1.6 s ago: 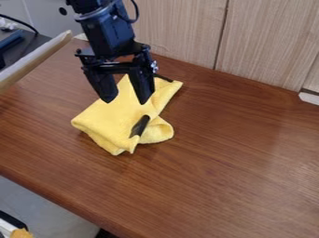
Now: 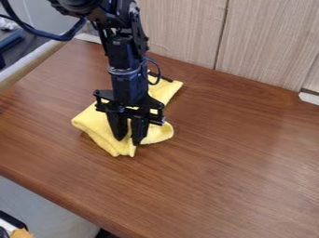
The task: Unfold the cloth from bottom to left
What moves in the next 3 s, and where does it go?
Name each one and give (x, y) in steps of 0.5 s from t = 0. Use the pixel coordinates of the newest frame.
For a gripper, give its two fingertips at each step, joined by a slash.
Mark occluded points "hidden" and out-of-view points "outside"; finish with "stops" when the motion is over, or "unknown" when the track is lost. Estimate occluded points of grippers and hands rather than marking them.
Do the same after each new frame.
yellow cloth: (129, 110) (128, 109) (127, 107) (122, 102) (108, 101) (98, 102) (97, 102)
black robot gripper: (120, 140)/(136, 145) (119, 134)/(130, 137) (118, 128)/(124, 129) (88, 77)/(95, 77) (44, 78)/(51, 77) (15, 93)/(26, 89) (10, 97)/(36, 86)

